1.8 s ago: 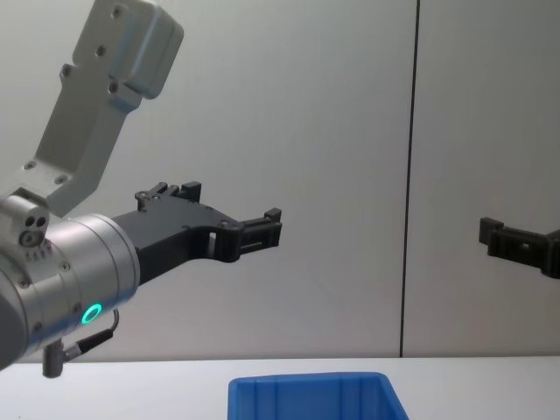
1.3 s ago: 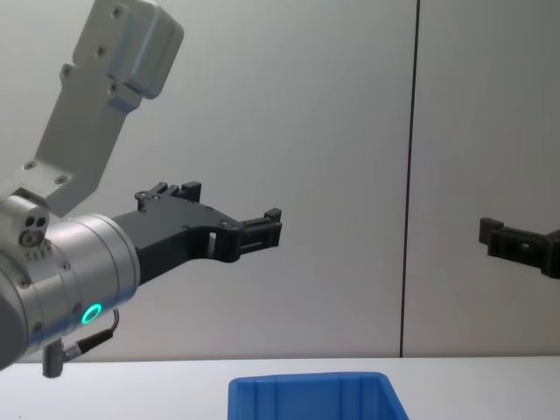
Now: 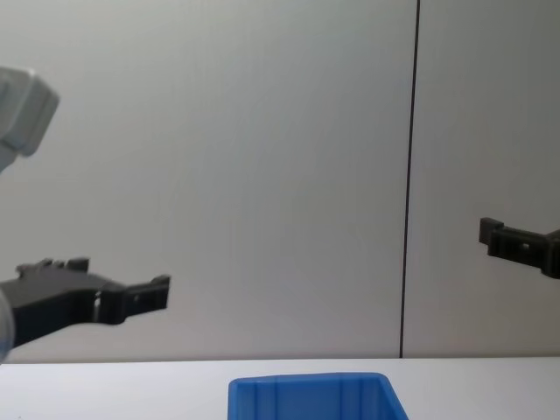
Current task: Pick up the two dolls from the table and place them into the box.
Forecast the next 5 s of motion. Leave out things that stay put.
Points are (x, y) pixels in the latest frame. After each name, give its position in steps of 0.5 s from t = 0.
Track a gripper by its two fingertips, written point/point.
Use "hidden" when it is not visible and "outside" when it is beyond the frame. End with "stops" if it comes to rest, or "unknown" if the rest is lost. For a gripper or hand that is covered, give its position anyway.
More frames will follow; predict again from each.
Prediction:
brown toy lion: hidden hidden hidden hidden hidden hidden hidden (112, 400) (155, 373) (229, 336) (309, 402)
robot's left gripper: (84, 267)/(160, 285) (55, 325)/(130, 339) (47, 379)/(121, 391) outside outside outside outside outside (131, 366)/(162, 377) (212, 341)/(240, 353) (262, 337)/(304, 358)

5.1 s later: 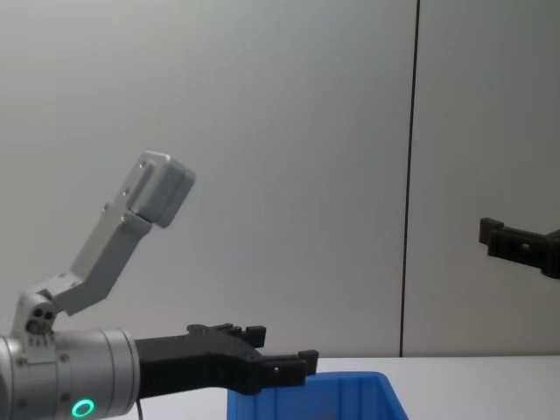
robot's left gripper: (262, 337)/(310, 360) (226, 331)/(282, 358) (154, 318)/(212, 344) (127, 312)/(186, 337) (119, 309)/(178, 335) stops
robot's right gripper: (483, 238)/(558, 224) (483, 238)/(558, 224) (483, 238)/(558, 224) (491, 243)/outside (529, 295)/outside (558, 378)/outside outside outside outside outside outside

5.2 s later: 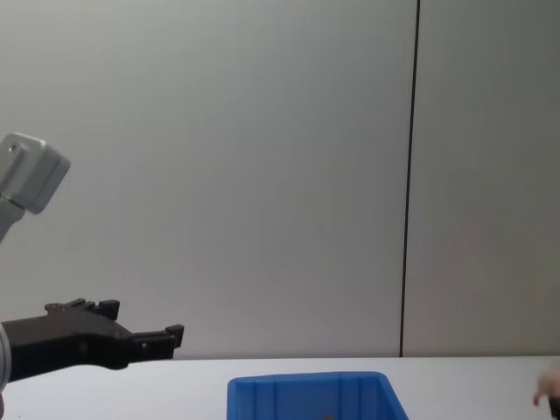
pink toy pig: (558, 396) (511, 338) (466, 316) hidden hidden hidden hidden hidden hidden hidden hidden
robot's right gripper: (558, 418)/outside (502, 352)/(527, 346) (414, 323)/(438, 313) (304, 330)/(353, 302) (292, 326)/(351, 293) (357, 319)/(418, 290) (408, 340)/(469, 311) (459, 392)/(520, 362) outside/(543, 414) outside outside

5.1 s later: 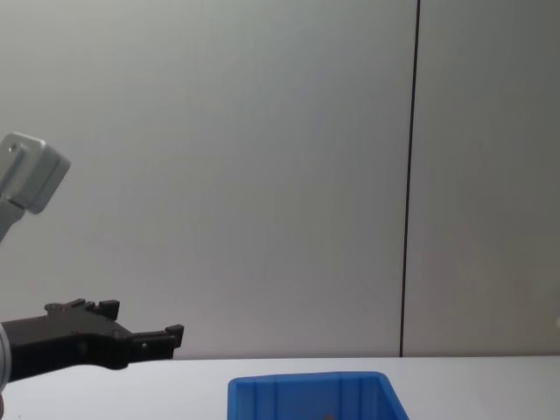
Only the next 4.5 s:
round blue toy: hidden hidden hidden hidden hidden (488, 418) (437, 360) (357, 406) hidden hidden
robot's right gripper: outside outside outside outside outside outside (430, 361)/(439, 354) (340, 337)/(358, 322) (319, 340)/(362, 308) (352, 330)/(406, 298)

